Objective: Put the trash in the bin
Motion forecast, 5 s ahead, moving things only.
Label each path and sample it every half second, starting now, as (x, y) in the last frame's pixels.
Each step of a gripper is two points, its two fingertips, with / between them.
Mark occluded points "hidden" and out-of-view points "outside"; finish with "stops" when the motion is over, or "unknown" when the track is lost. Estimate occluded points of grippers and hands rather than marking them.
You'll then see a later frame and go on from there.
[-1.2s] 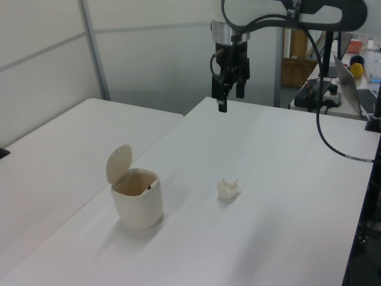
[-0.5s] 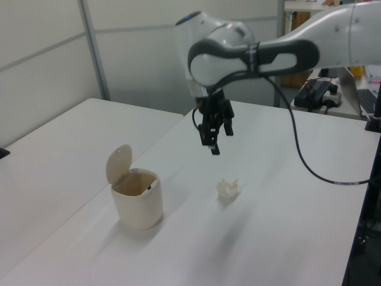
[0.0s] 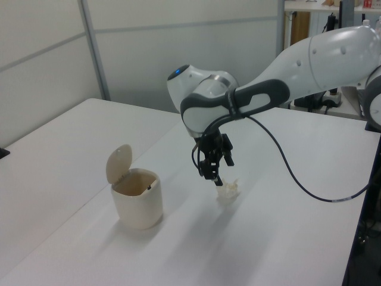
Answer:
crumpled white paper: (227, 189) (226, 190) (216, 185) (186, 165) (143, 161) hidden hidden hidden hidden hidden hidden
gripper: (231, 166)/(220, 184) (226, 186)/(221, 195) (221, 187)/(221, 187) (191, 156)/(191, 157) (145, 163)/(145, 164) (146, 161)/(139, 174) (186, 128)/(174, 146) (226, 103)/(212, 121) (231, 100)/(215, 113) (233, 101)/(217, 113) (236, 100)/(221, 112)

